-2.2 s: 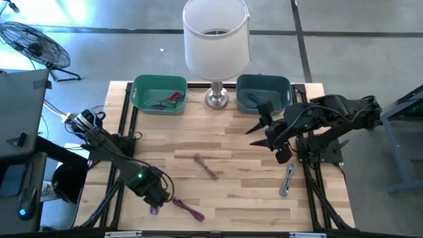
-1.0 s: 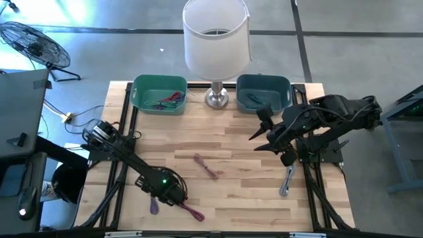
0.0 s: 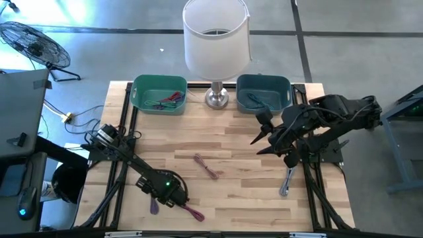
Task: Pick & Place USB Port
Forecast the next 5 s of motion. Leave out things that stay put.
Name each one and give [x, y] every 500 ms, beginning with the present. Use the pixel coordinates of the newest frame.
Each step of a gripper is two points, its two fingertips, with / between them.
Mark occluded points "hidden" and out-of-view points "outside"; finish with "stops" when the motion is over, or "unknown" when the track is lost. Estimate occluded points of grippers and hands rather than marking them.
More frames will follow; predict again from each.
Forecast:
purple coiled USB cable: [155, 201] [155, 201] [155, 202] [155, 204] hidden [165, 98] [167, 101] [171, 103] stops
robot's left gripper: [148, 193]/[157, 199] [149, 196]/[157, 202] [151, 200]/[155, 203] [159, 196]/[160, 196] [172, 171]/[172, 171] [165, 123]/[165, 123] [158, 100]/[158, 100] [154, 94]/[155, 97] [154, 94]/[155, 101] [158, 120]/[156, 127] [154, 121]/[153, 128]
robot's right gripper: [257, 154]/[252, 145] [257, 154]/[252, 145] [258, 155]/[252, 147] [260, 156]/[254, 148] [258, 155]/[252, 147] [254, 152]/[250, 142] [248, 144]/[246, 134] [241, 144]/[240, 133] [235, 143]/[235, 133] [234, 155]/[232, 144] [220, 147]/[219, 136]

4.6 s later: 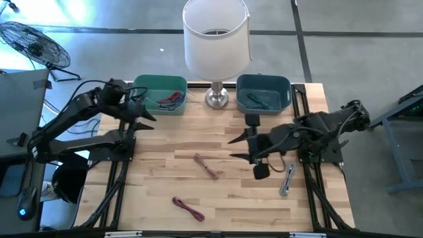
robot's left gripper: [156, 121]/[154, 128] [154, 121]/[153, 128] [153, 120]/[153, 127] [154, 123]/[153, 130] [154, 124]/[152, 132] [154, 124]/[151, 132] [151, 127]/[148, 135] stops
robot's right gripper: [231, 154]/[229, 144] [218, 148]/[218, 137] [220, 157]/[219, 143] [224, 164]/[222, 150] [233, 172]/[237, 161] [255, 162]/[267, 158] [274, 170]/[286, 167] [282, 173]/[294, 171] [284, 180]/[296, 179] [280, 186]/[292, 186] [283, 185]/[294, 184]

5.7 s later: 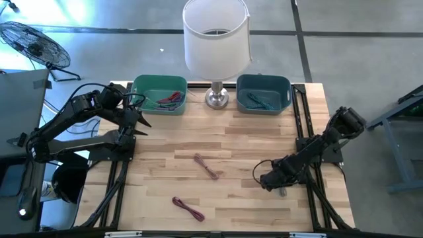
gray coiled USB cable: [284, 180] [279, 139] [273, 97] [270, 86] [264, 96] [262, 100] stops
robot's left gripper: [151, 128]/[148, 135] [151, 127]/[148, 134] [151, 126]/[148, 133] [151, 123]/[148, 131] [151, 121]/[149, 129] [151, 122]/[149, 129] [148, 123]/[146, 130] [155, 135]/[151, 142] [164, 128]/[160, 135] [175, 127]/[169, 136] [188, 153]/[183, 163]
robot's right gripper: [282, 184]/[283, 184] [270, 157]/[270, 156] [269, 103]/[270, 103] [270, 89]/[271, 89] [267, 99]/[267, 98] [260, 99]/[266, 98] [249, 108]/[258, 105] [229, 129]/[232, 122] [229, 145]/[228, 135] [253, 163]/[244, 146] [274, 168]/[267, 149]

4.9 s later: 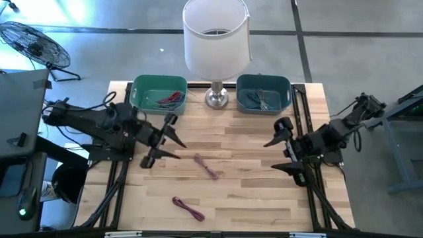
robot's left gripper: [186, 148]/[181, 158] [177, 186]/[170, 195] [182, 197]/[175, 204] [181, 203]/[175, 209] [176, 214]/[169, 221] [182, 211]/[177, 219] [191, 205]/[188, 212] [191, 206]/[188, 213] [190, 206]/[187, 213] [190, 204]/[187, 212] [188, 208]/[188, 209]
robot's right gripper: [272, 166]/[265, 147] [282, 178]/[273, 159] [287, 185]/[277, 167] [287, 185]/[276, 167] [277, 190]/[268, 171] [285, 203]/[273, 184] [299, 217]/[284, 199] [301, 221]/[286, 205] [303, 223]/[287, 207] stops

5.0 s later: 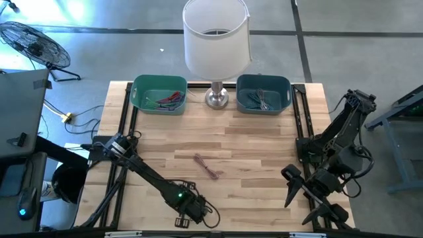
maroon coiled USB cable: hidden [221, 200] [240, 191] [255, 183] [261, 177] [265, 174] [265, 174] [264, 171] [264, 166] [276, 144] [289, 115]
robot's left gripper: [188, 208]/[188, 209] [218, 198]/[218, 199] [236, 186]/[236, 187] [255, 179]/[255, 180] [262, 171]/[262, 172] [266, 171]/[265, 172] [266, 171]/[265, 172] [265, 171]/[265, 172] [266, 167]/[264, 175] [254, 146]/[253, 159] [218, 128]/[217, 140]
robot's right gripper: [305, 224]/[288, 208] [308, 221]/[294, 203] [285, 187]/[281, 167] [275, 180]/[272, 161] [274, 182]/[271, 163] [270, 183]/[266, 164] [268, 186]/[263, 169] [262, 175]/[262, 174] [261, 172]/[261, 171] [275, 143]/[275, 142] [288, 103]/[289, 102]

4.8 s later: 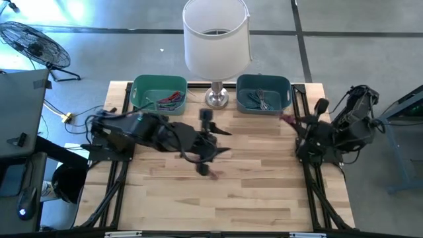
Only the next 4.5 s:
maroon coiled USB cable: [291, 121] [286, 106] [280, 93] [271, 91] [262, 91] [254, 94] stops
robot's left gripper: [233, 135]/[231, 148] [198, 111]/[199, 123] [183, 101]/[184, 112] [180, 88]/[180, 98] [182, 84]/[182, 95] [186, 94]/[184, 104] [198, 122]/[191, 129] [201, 138]/[194, 144] [205, 147]/[201, 155] [208, 154]/[204, 162]
robot's right gripper: [283, 119]/[284, 118] [293, 90]/[294, 89] [272, 95]/[272, 94] [267, 88]/[267, 87] [266, 93]/[267, 91] [257, 92]/[265, 83] [258, 102]/[263, 89] [263, 137]/[259, 122] [280, 163]/[270, 146] [296, 175]/[281, 158]

